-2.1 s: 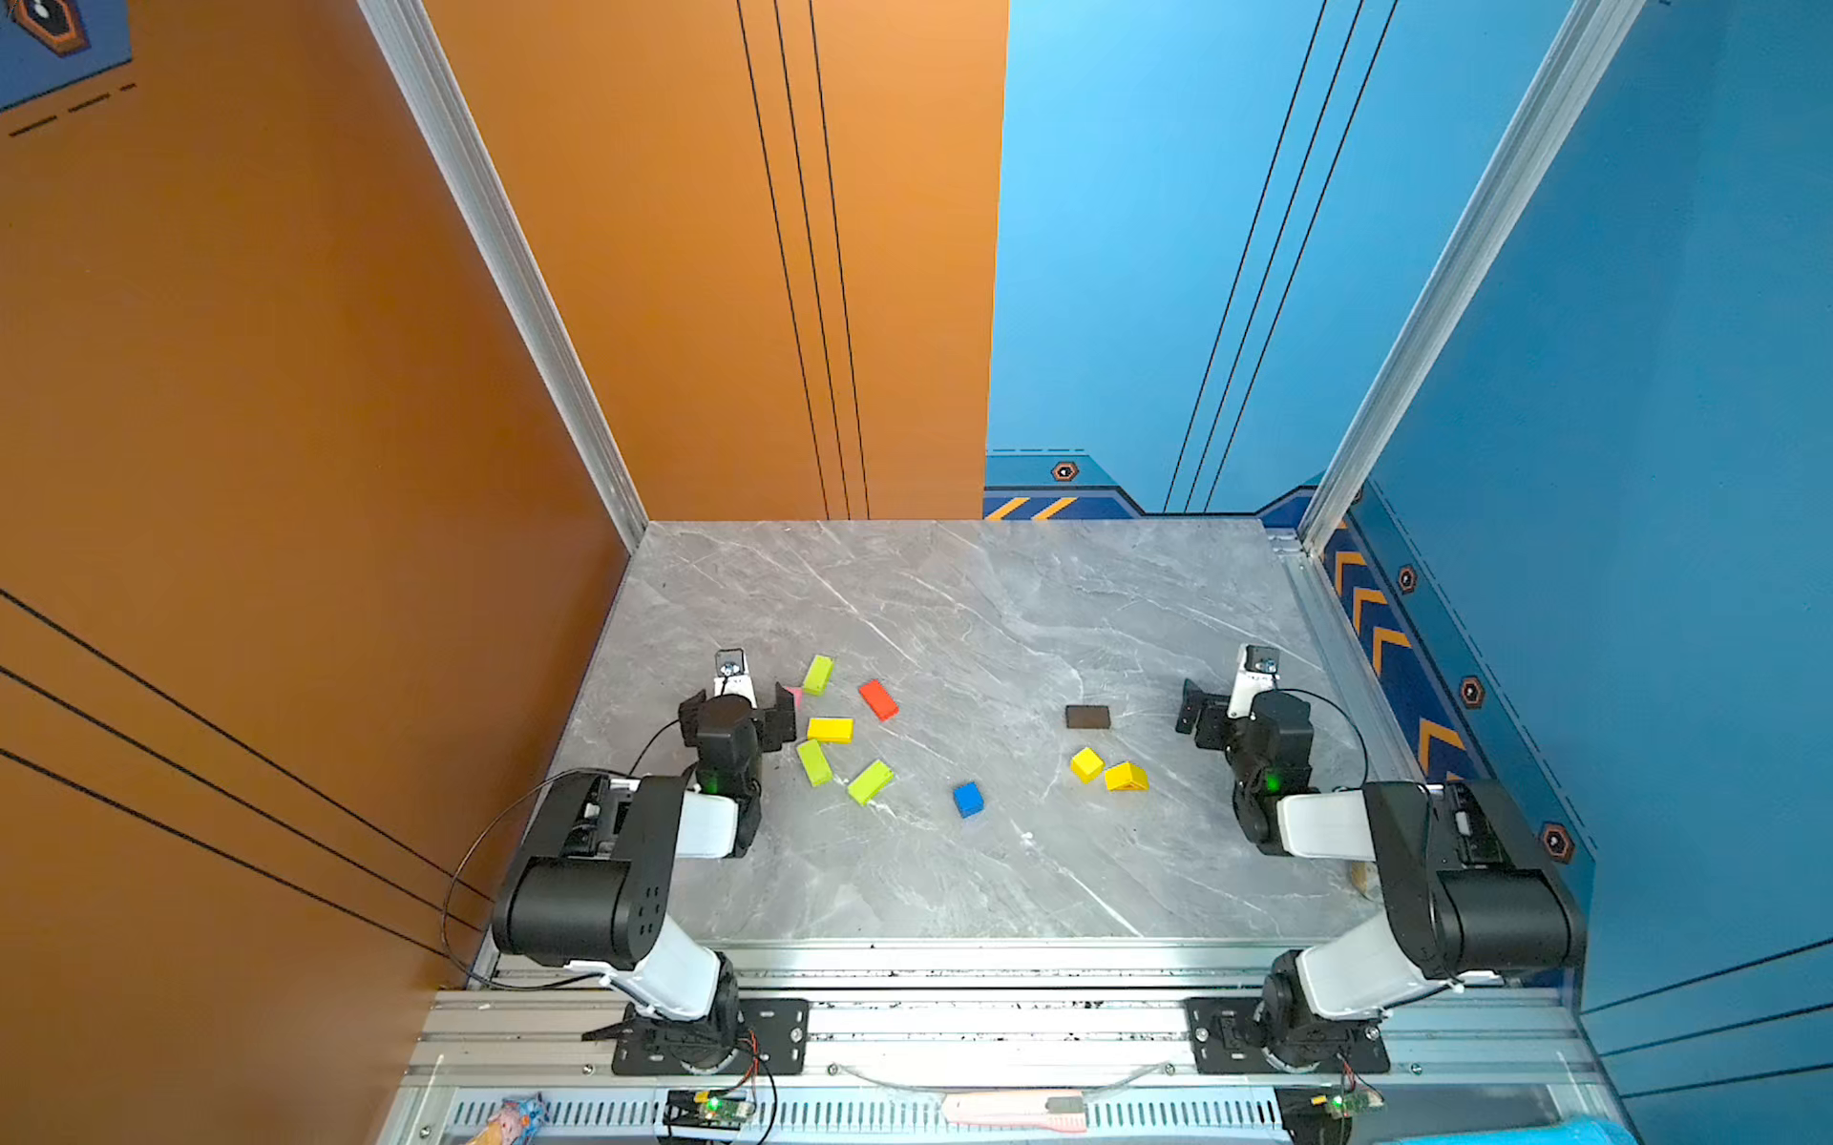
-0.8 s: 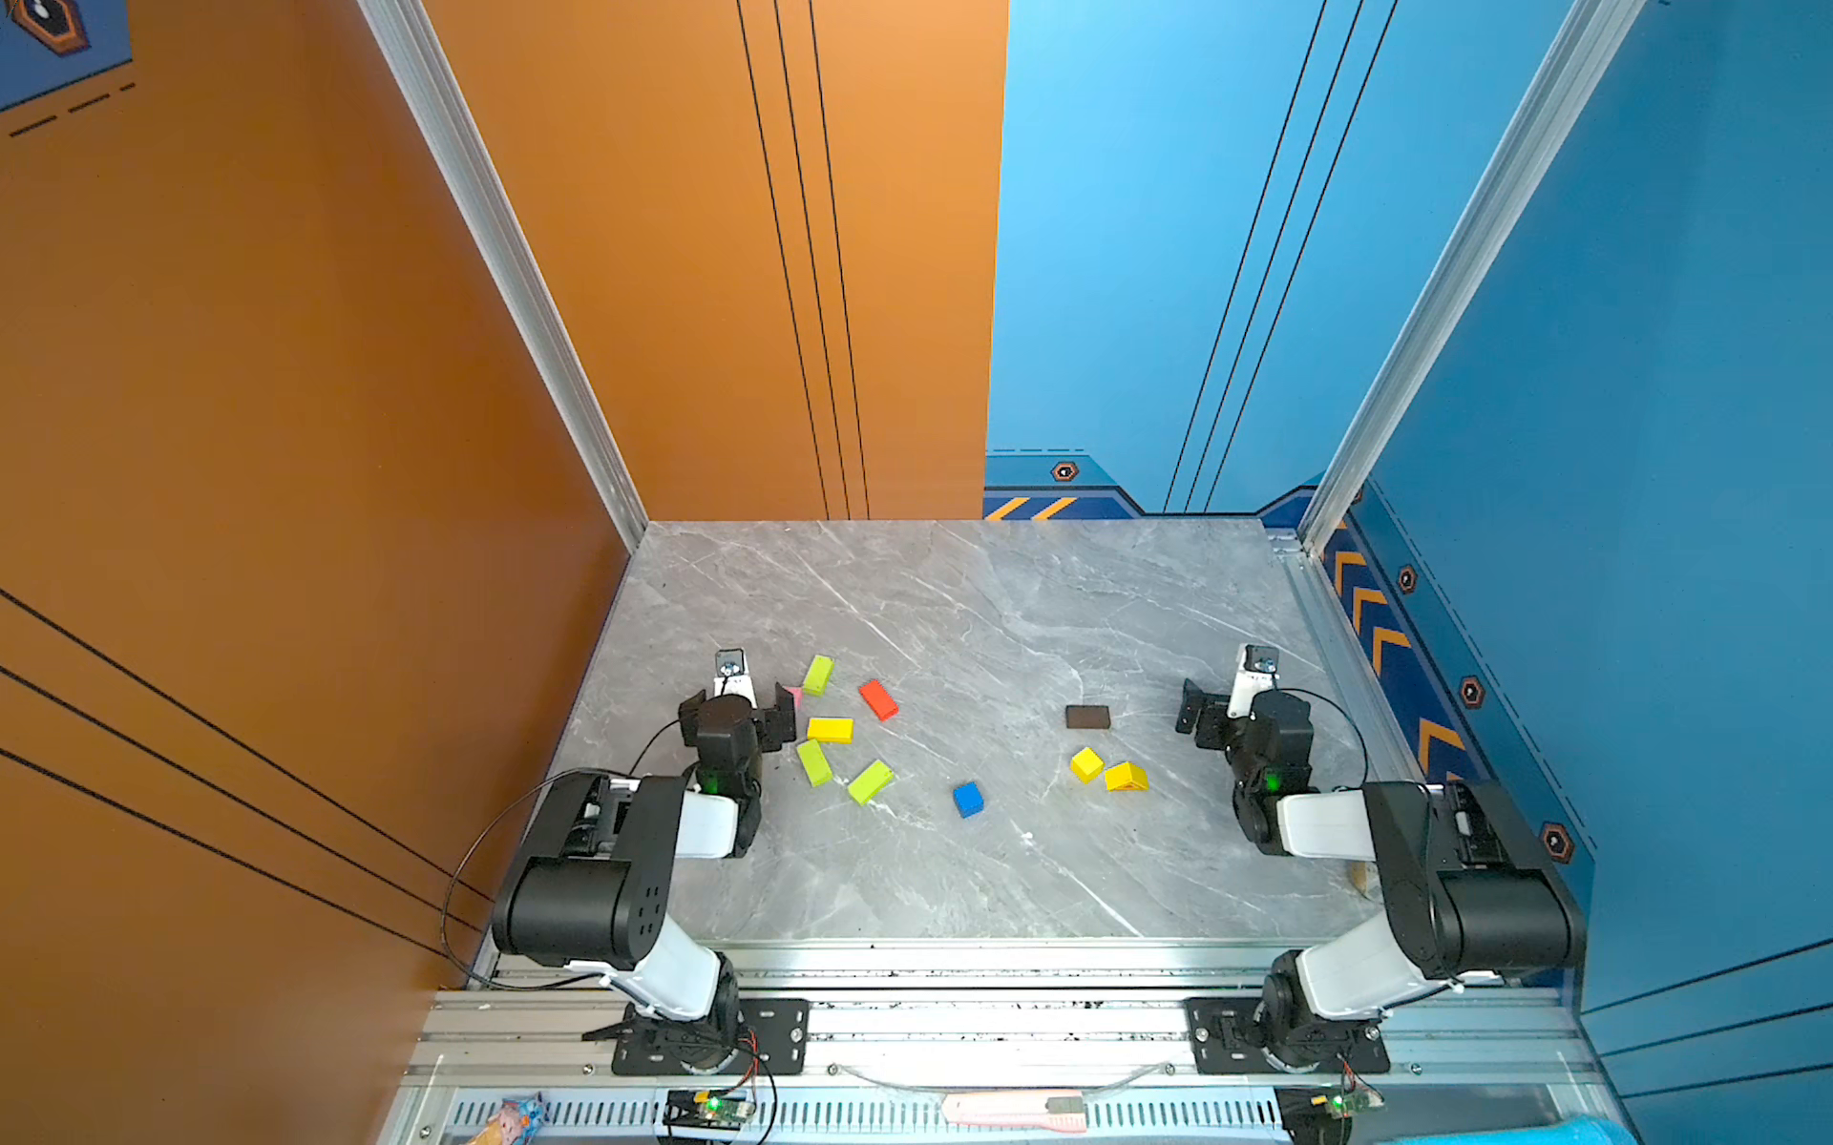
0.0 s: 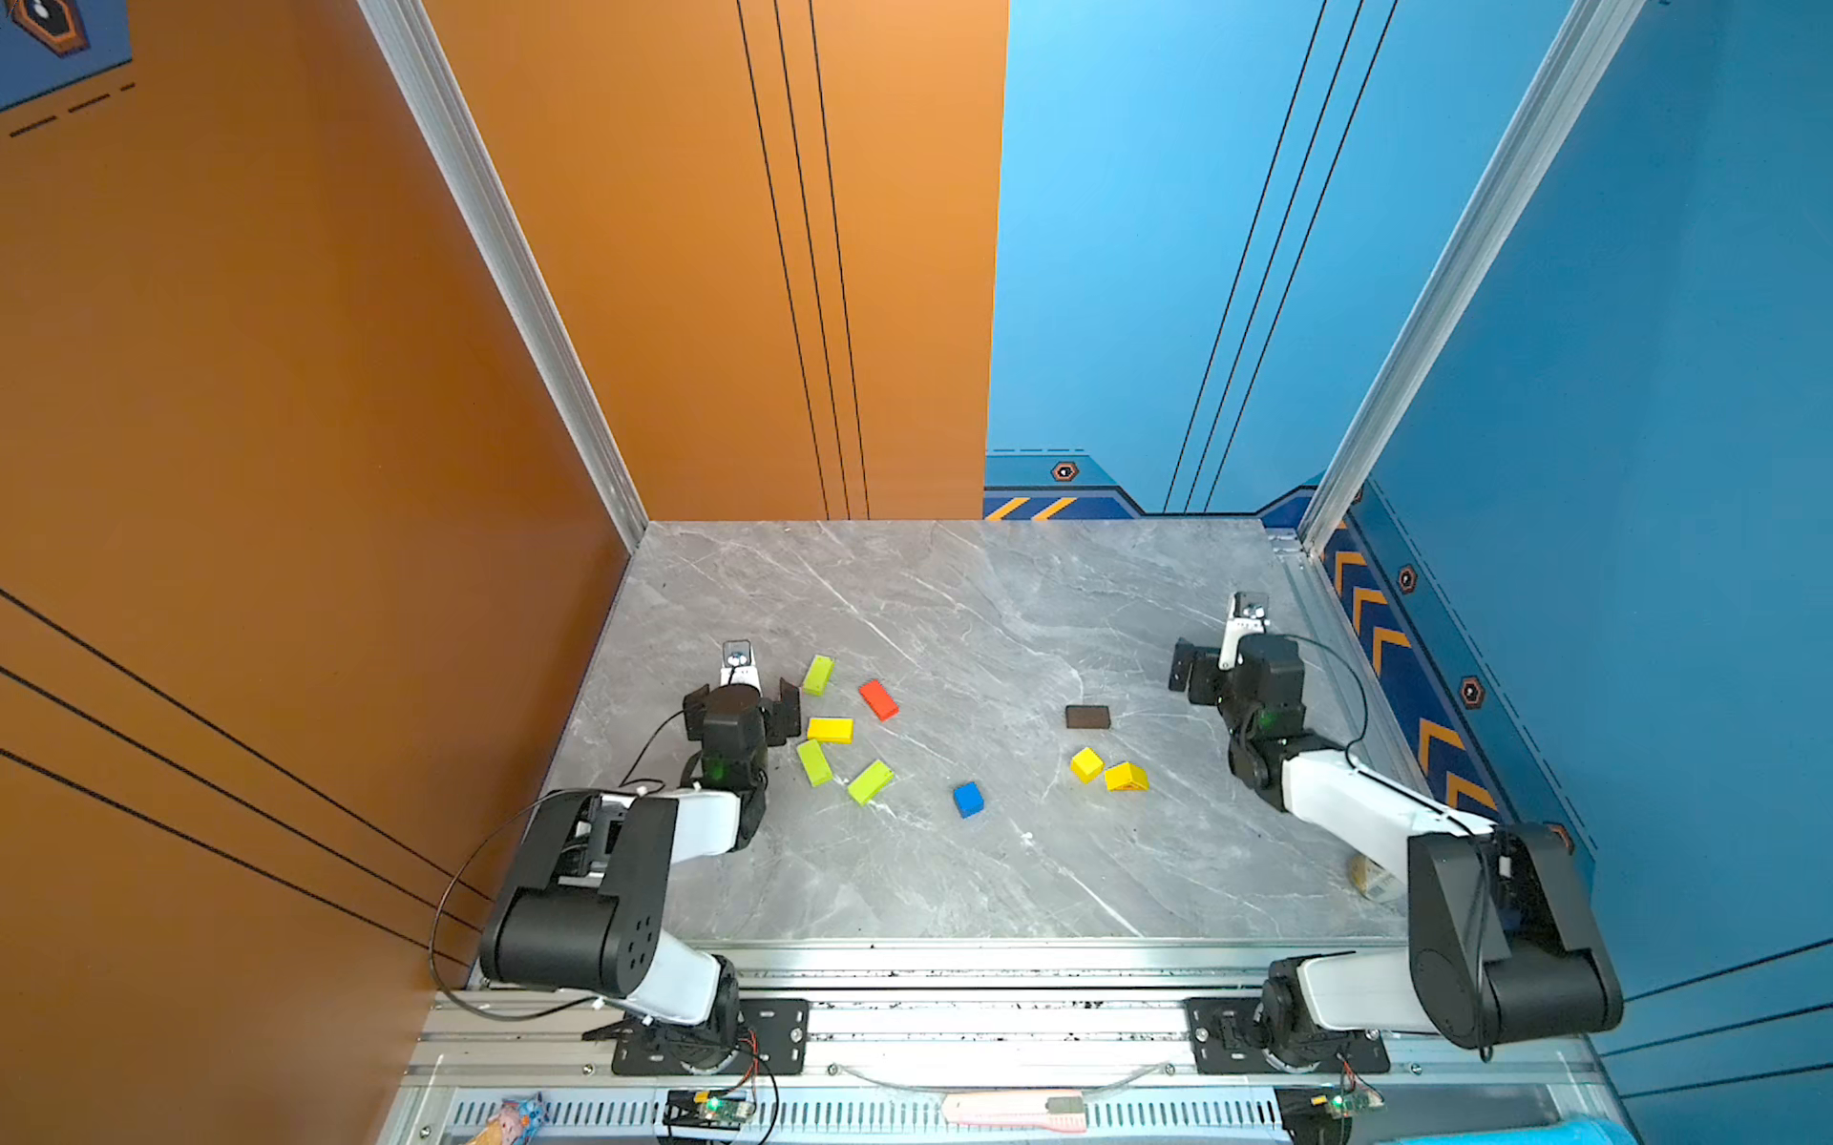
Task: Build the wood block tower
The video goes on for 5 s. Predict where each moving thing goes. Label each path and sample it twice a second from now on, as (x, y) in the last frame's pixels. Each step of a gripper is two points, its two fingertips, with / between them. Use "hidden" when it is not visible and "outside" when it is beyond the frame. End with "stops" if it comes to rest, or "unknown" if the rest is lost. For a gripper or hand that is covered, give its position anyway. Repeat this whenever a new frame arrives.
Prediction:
robot's left gripper: (712, 689)/(781, 684) (717, 607)/(791, 602) (782, 625)/(840, 623) (798, 649)/(843, 648) (798, 666)/(836, 665) (800, 678)/(834, 678) (811, 670)/(828, 670) (812, 672)/(841, 673) (797, 666)/(832, 668) (797, 676)/(831, 676) (808, 680)/(831, 679)
robot's right gripper: (1182, 645)/(1256, 651) (1179, 630)/(1258, 642) (1100, 613)/(1178, 619) (1081, 632)/(1158, 640) (1081, 637)/(1158, 646) (1083, 649)/(1160, 658) (1096, 663)/(1173, 676) (1117, 668)/(1196, 682) (1125, 664)/(1205, 680) (1031, 663)/(1104, 673) (998, 657)/(1066, 668)

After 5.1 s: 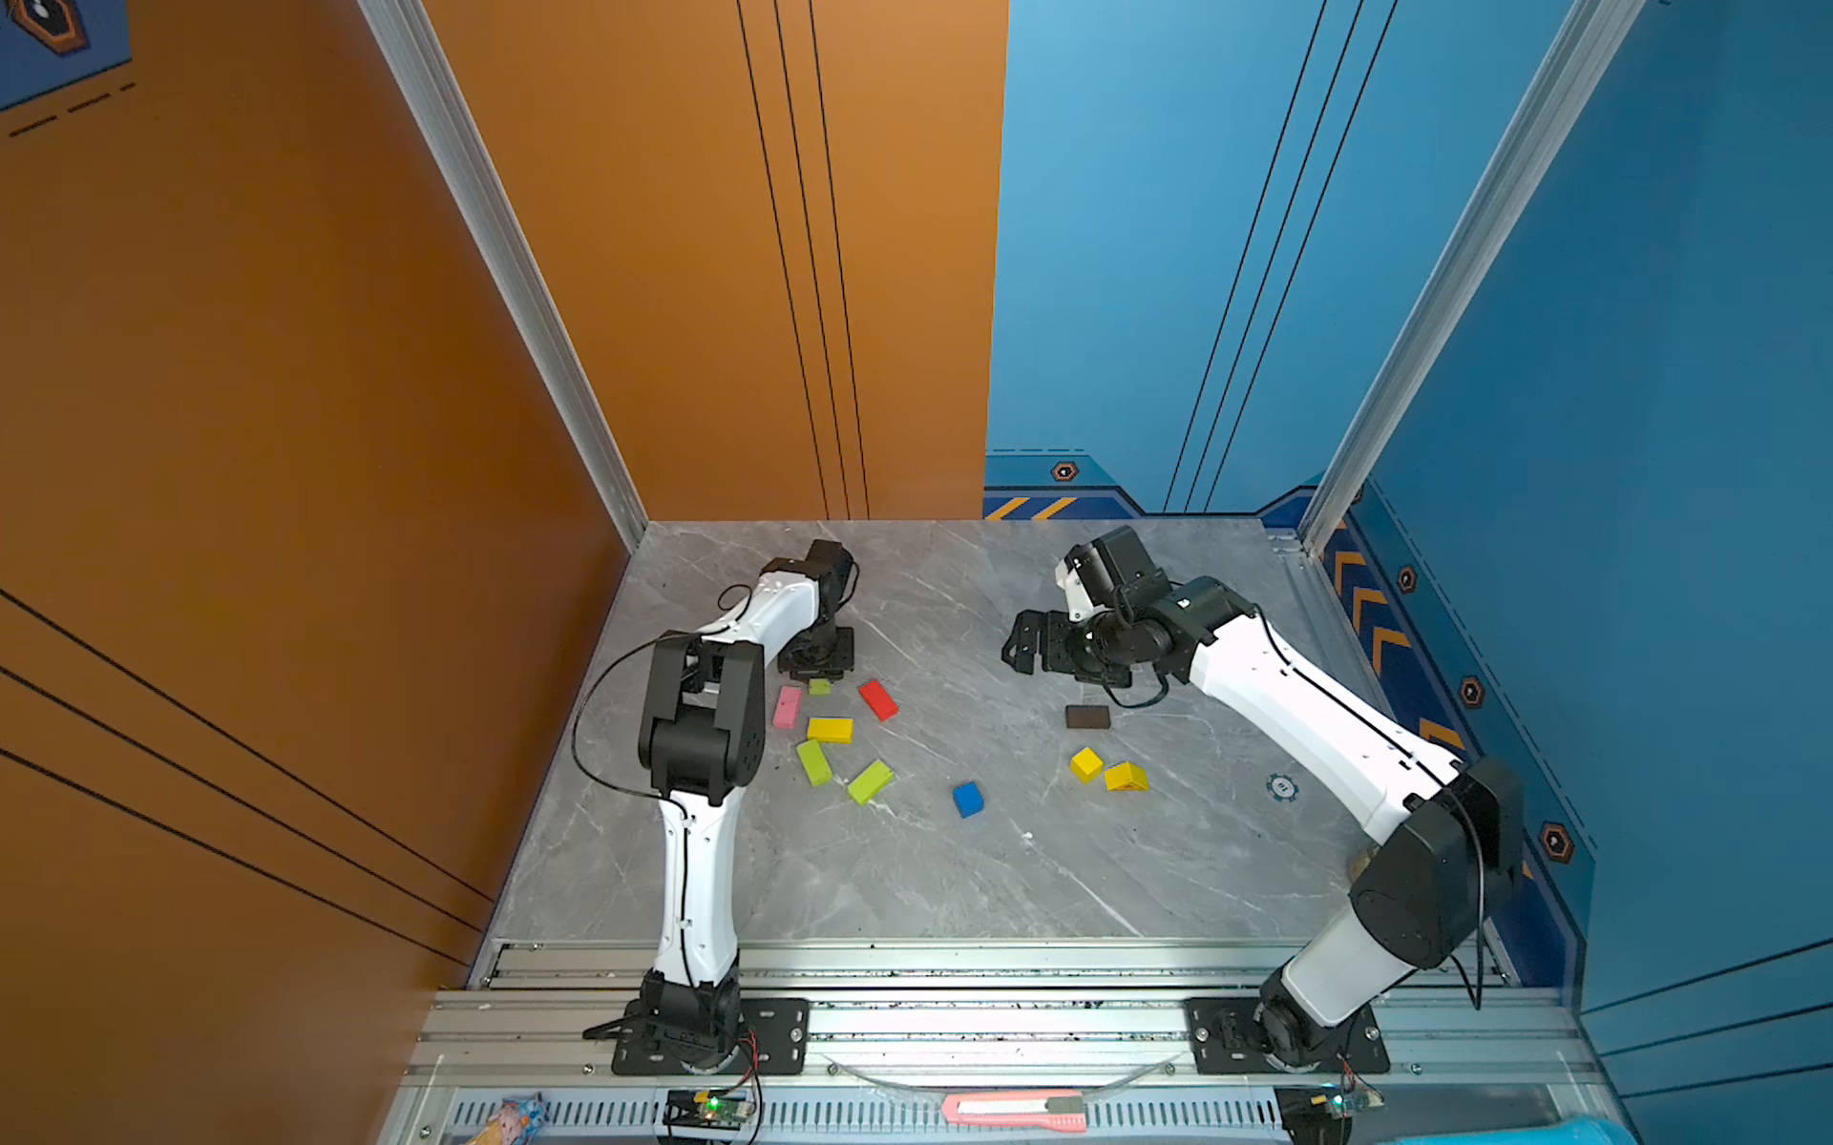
lime green block: (819, 676) (857, 652) (912, 670) (948, 687) stops
robot's left gripper: (814, 680)/(832, 680) (848, 655)/(867, 655) (923, 670)/(942, 670) (940, 689)/(959, 688) (935, 692)/(957, 692) (926, 690)/(961, 690) (894, 665)/(933, 661) (859, 696)/(904, 685) (856, 705)/(897, 692) (864, 709)/(892, 700) (891, 700)/(908, 694)
robot's right gripper: (1004, 655)/(1072, 667) (1041, 655)/(1109, 670) (1092, 663)/(1161, 684) (1105, 676)/(1174, 698) (1113, 674)/(1181, 698) (1113, 675)/(1181, 698) (1113, 668)/(1182, 690) (1087, 655)/(1158, 669) (1090, 657)/(1160, 669) (1100, 656)/(1171, 669) (1104, 660)/(1175, 674)

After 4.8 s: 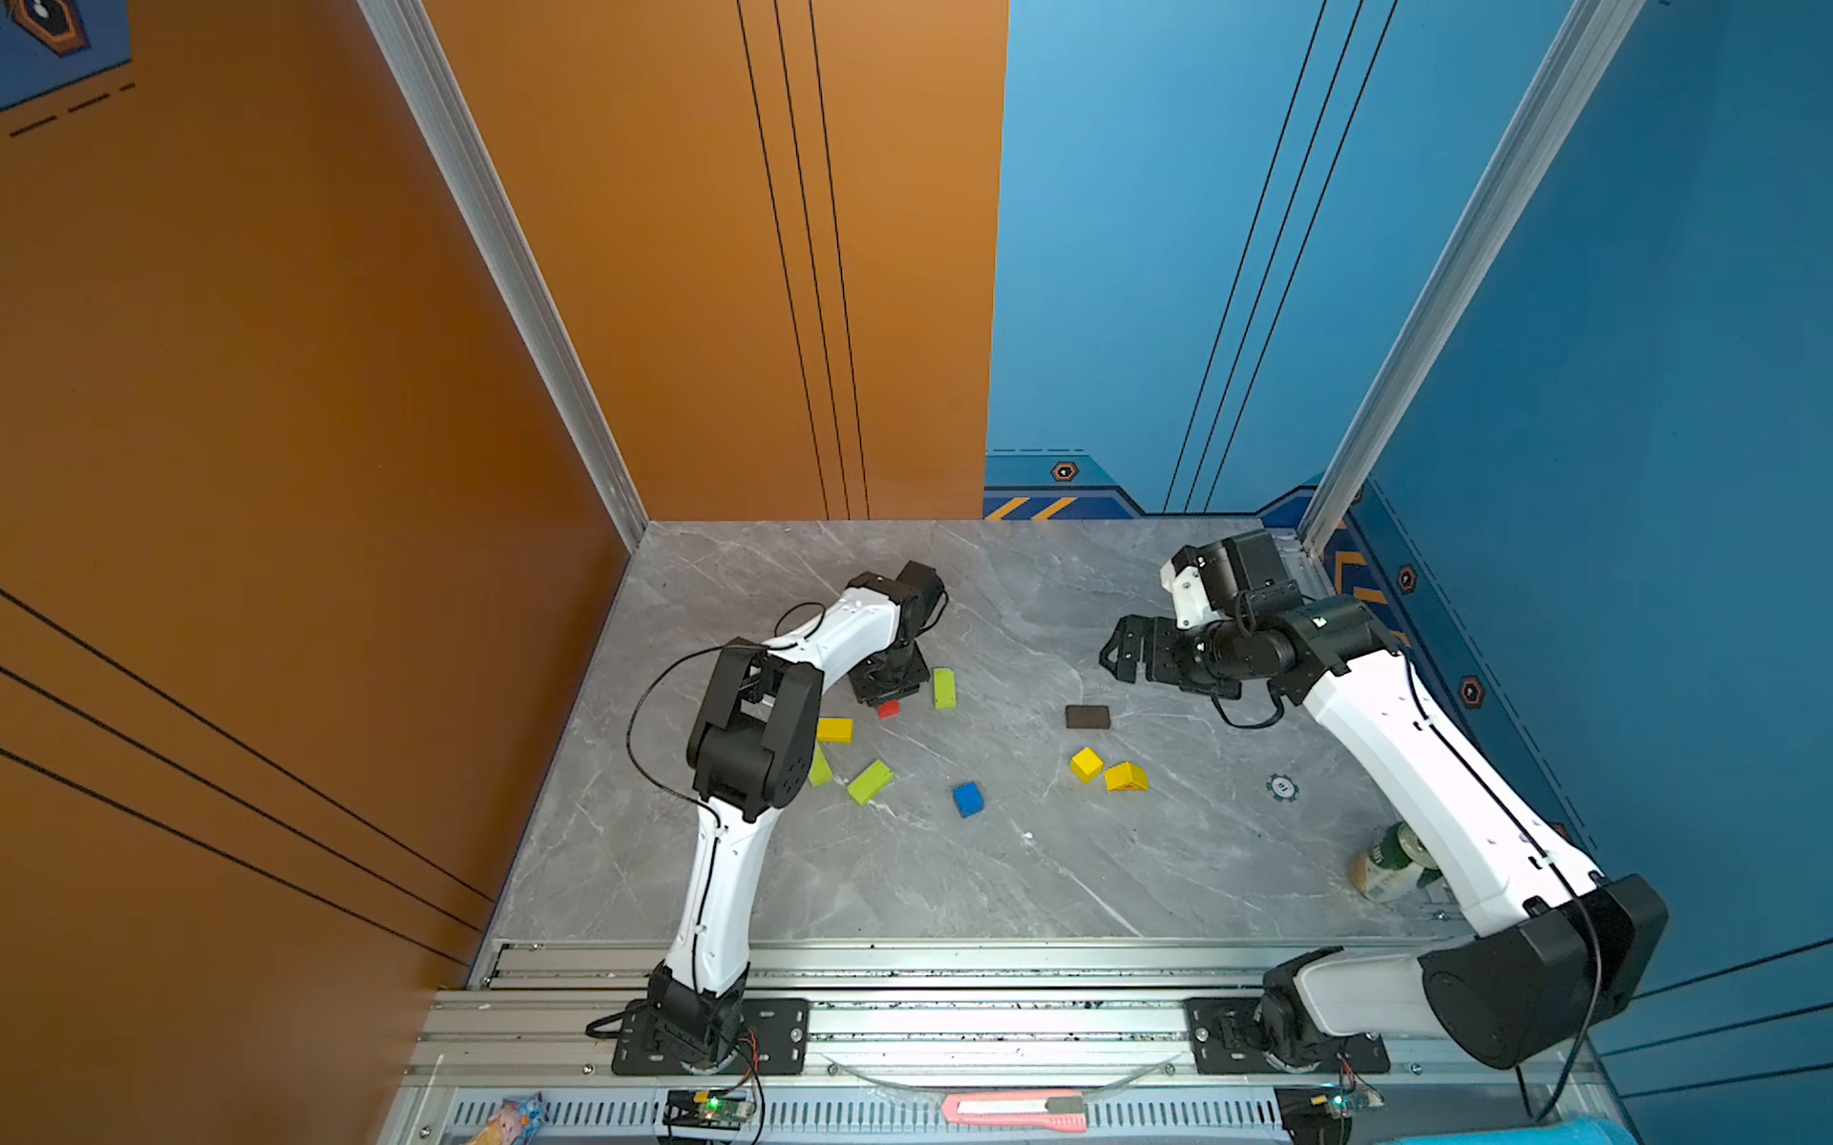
red block: (882, 696) (922, 687) stops
robot's left gripper: (878, 703)/(895, 697) (913, 689)/(931, 685) (909, 690)/(939, 686) (906, 681)/(953, 674) (913, 677)/(973, 672) (907, 685)/(970, 681) (905, 691)/(967, 689) (907, 695)/(968, 693) stops
robot's right gripper: (1102, 659)/(1173, 672) (1111, 663)/(1182, 677) (1114, 669)/(1186, 682) (1117, 671)/(1190, 685) (1119, 672)/(1192, 686) (1122, 677)/(1195, 691) stops

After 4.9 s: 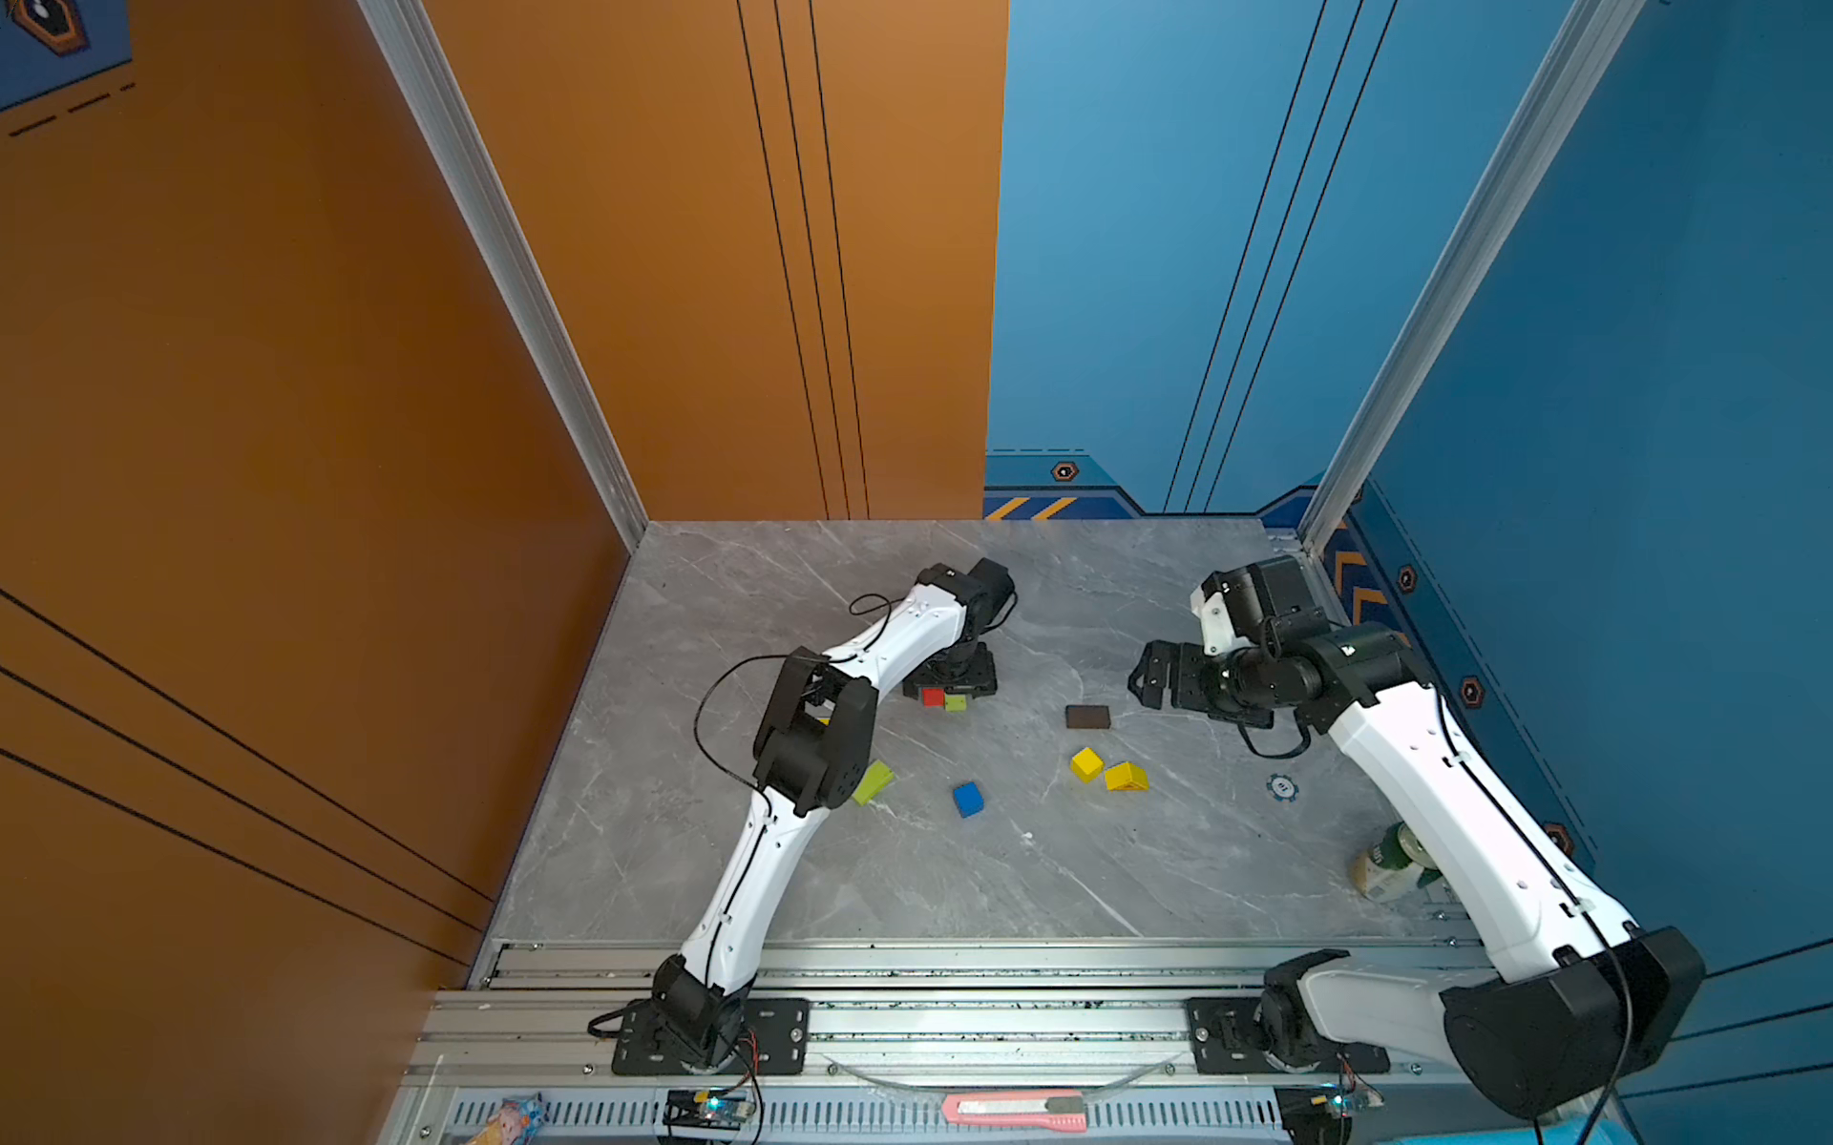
robot's left gripper: (920, 696)/(974, 695) (920, 693)/(975, 692) (909, 708)/(970, 706) (906, 720)/(966, 718) (899, 715)/(957, 710) (896, 718)/(954, 714) (898, 716)/(955, 712) (902, 682)/(964, 675) (868, 647)/(942, 637) (822, 655)/(902, 651) (785, 694)/(866, 683)
robot's right gripper: (1131, 684)/(1206, 700) (1127, 686)/(1201, 701) (1118, 690)/(1192, 703) (1119, 682)/(1193, 696) (1120, 684)/(1194, 697) (1120, 685)/(1194, 697) (1117, 682)/(1191, 694) (1119, 679)/(1195, 692) (1101, 679)/(1175, 689) (1038, 660)/(1111, 664) (1030, 647)/(1105, 650)

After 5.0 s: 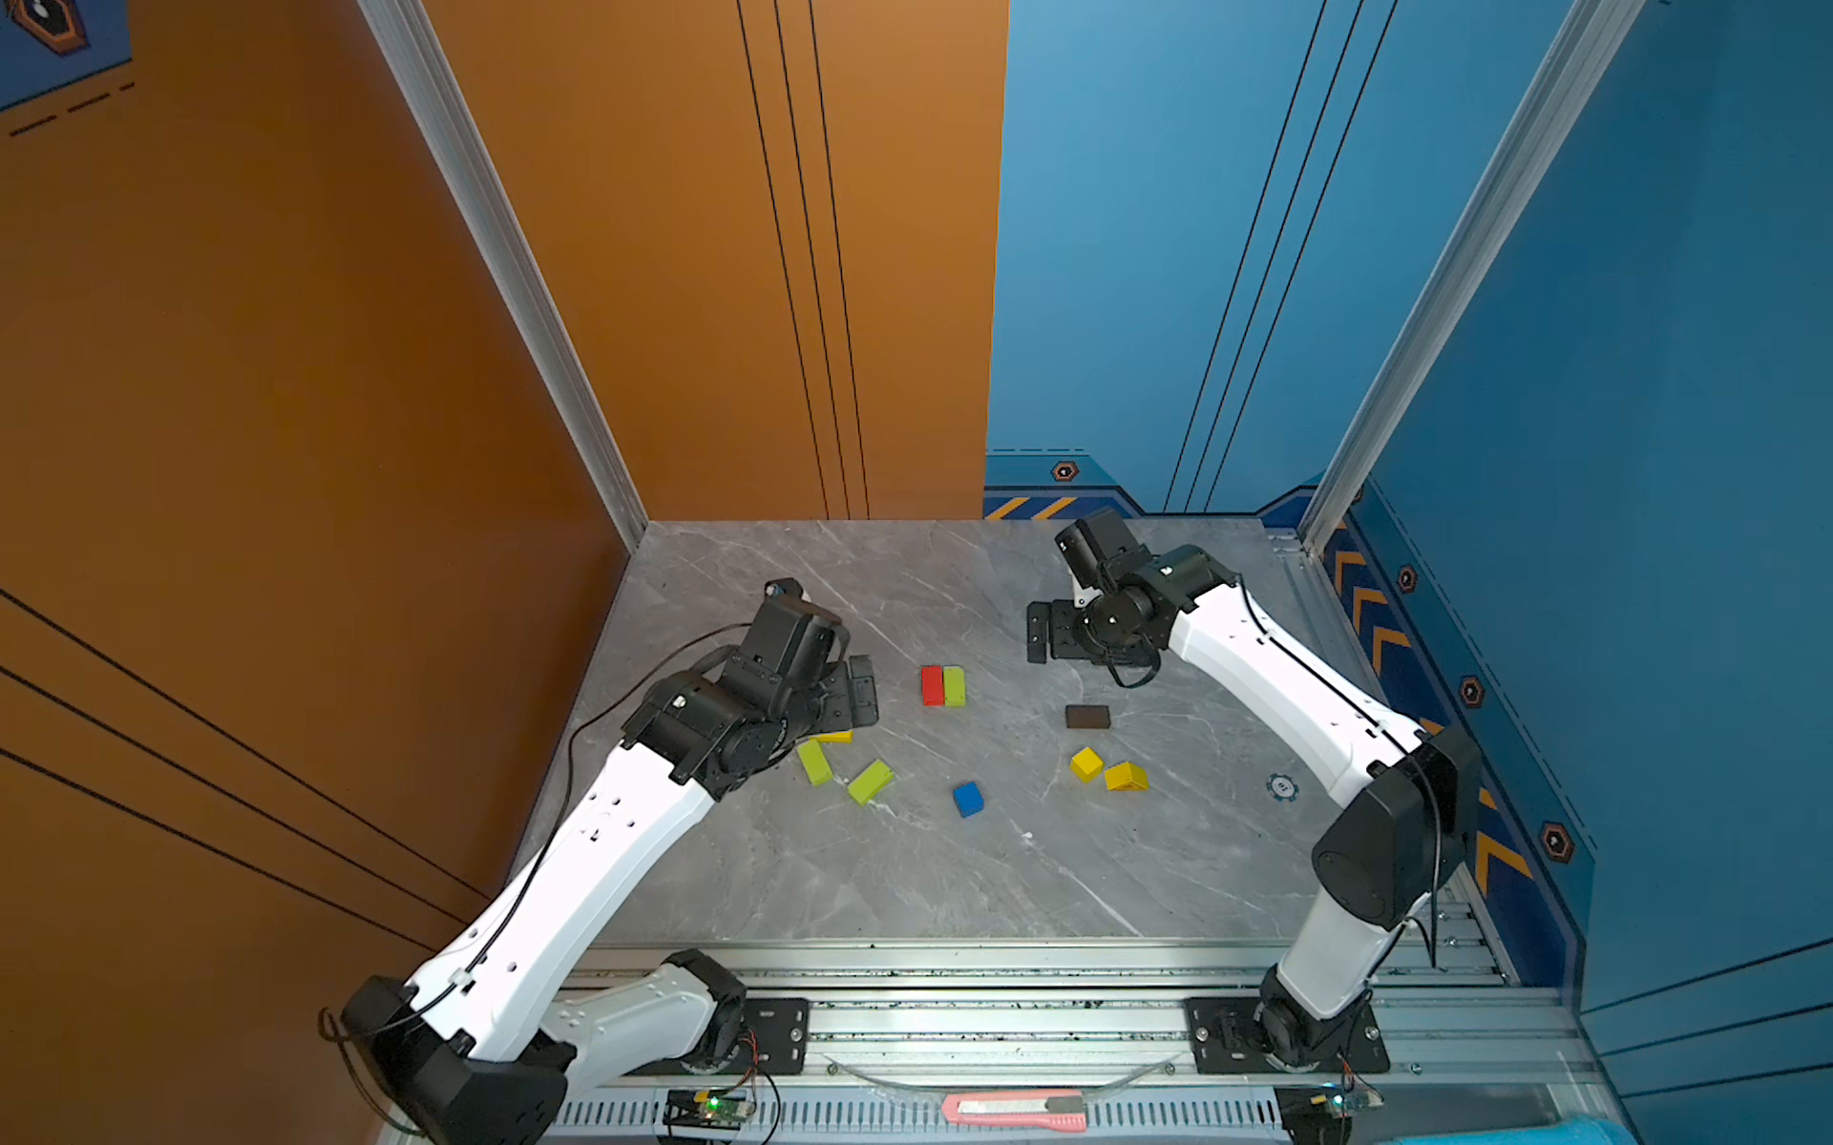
dark brown block: (1088, 716) (1088, 716) (1088, 716) (1088, 716) (1088, 716) (1088, 716) (1088, 716) (1088, 716) (1056, 681) (993, 648) (957, 646)
robot's left gripper: (785, 694)/(866, 683) (732, 733)/(808, 701) (763, 691)/(835, 669) (772, 686)/(844, 666) (798, 659)/(869, 642) (818, 657)/(889, 644) (819, 657)/(889, 644) (814, 659)/(885, 646) (803, 661)/(874, 647) (782, 667)/(853, 651) (767, 670)/(837, 650)
robot's right gripper: (1031, 647)/(1105, 650) (1048, 658)/(1124, 661) (1057, 678)/(1127, 689) (1051, 696)/(1119, 704) (1048, 707)/(1114, 713) (1066, 711)/(1122, 715) (1065, 721)/(1116, 724) (1069, 722)/(1109, 724) (1040, 693)/(1081, 695) (965, 647)/(1004, 650) (930, 647)/(968, 650)

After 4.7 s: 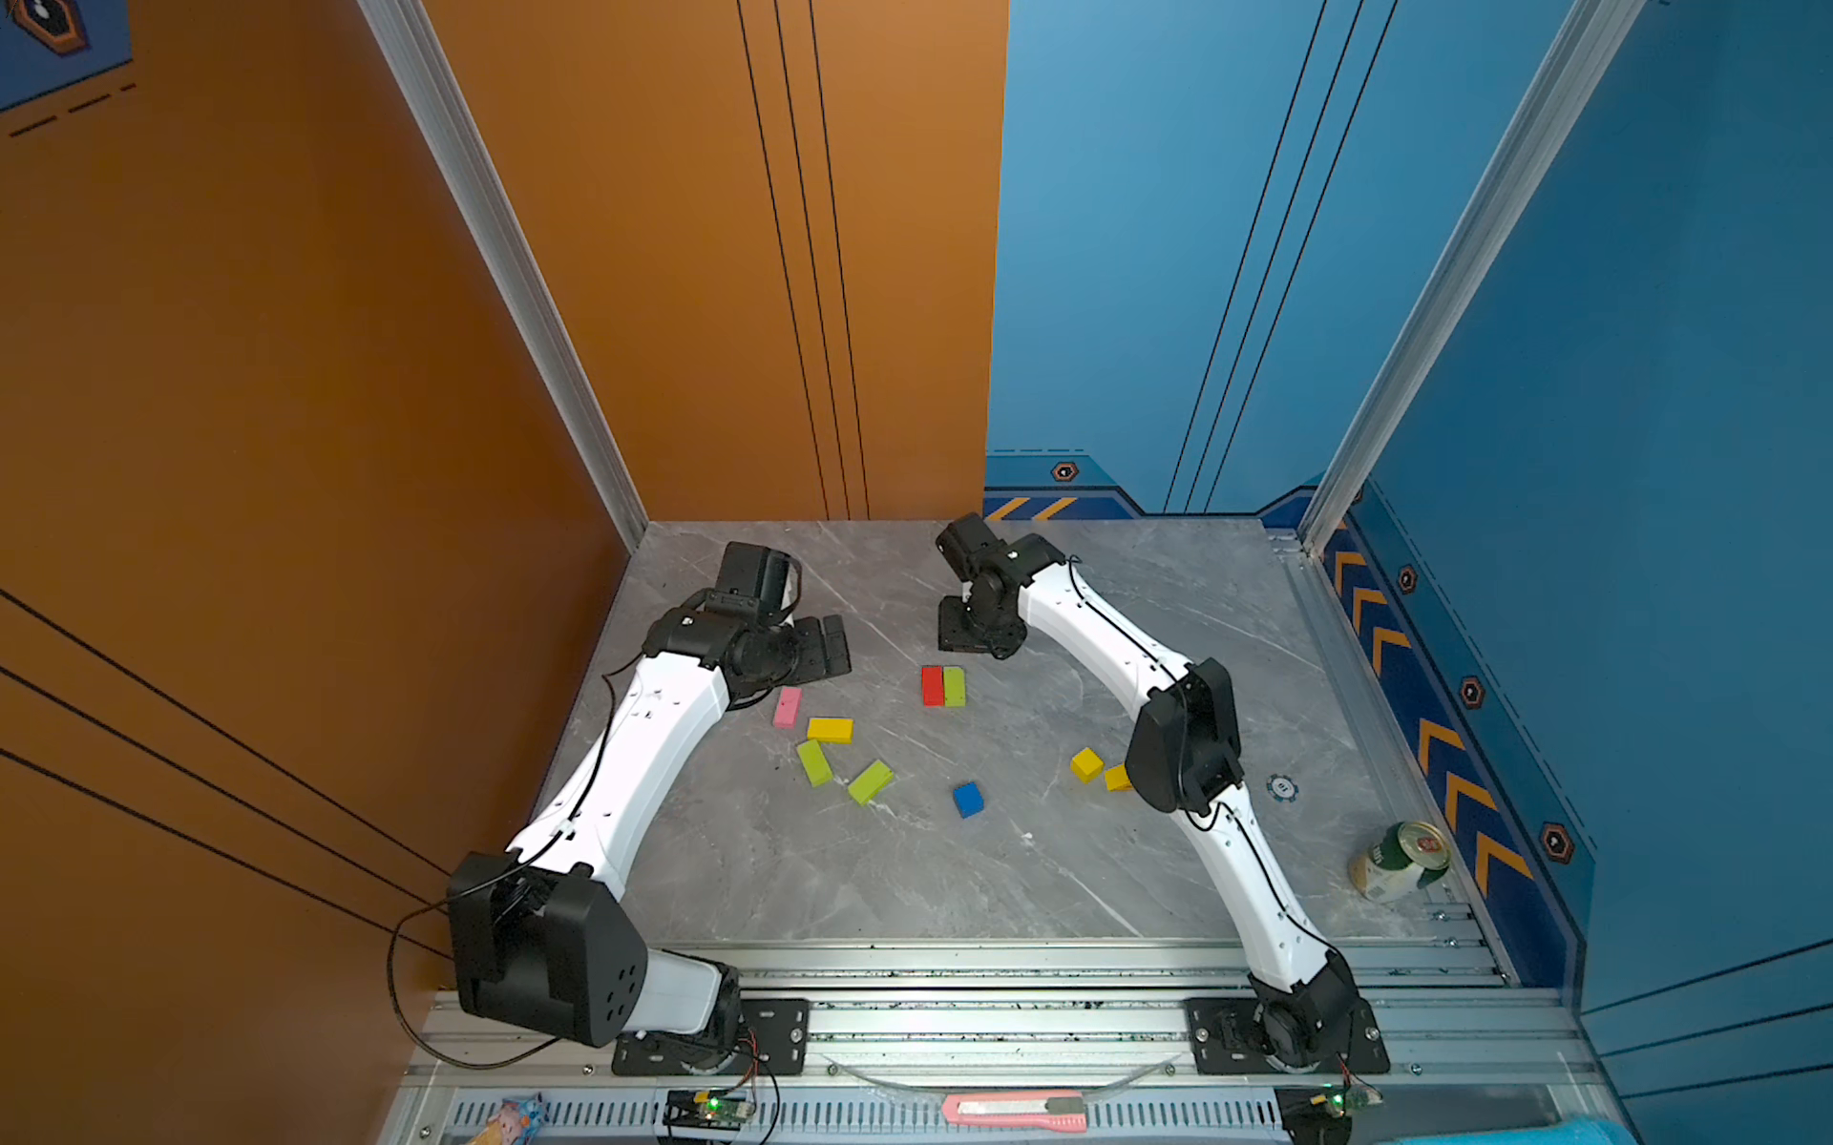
dark brown block: (965, 641) (952, 649) (942, 659) stops
robot's left gripper: (775, 669)/(845, 652) (762, 669)/(831, 649) (759, 669)/(828, 648) (757, 675)/(826, 653) (757, 676)/(826, 654) (757, 678)/(826, 656) (757, 678)/(827, 656) (758, 679)/(827, 657) (776, 699)/(844, 676) (815, 733)/(888, 717) (822, 732)/(894, 723)
robot's right gripper: (946, 644)/(985, 647) (923, 656)/(962, 659) (923, 662)/(961, 665) (926, 670)/(965, 672) (927, 670)/(965, 673) (926, 669)/(965, 672) (920, 672)/(966, 676) (922, 660)/(985, 665) (954, 625)/(1024, 629) (1012, 692)/(1086, 687) (1020, 706)/(1093, 705)

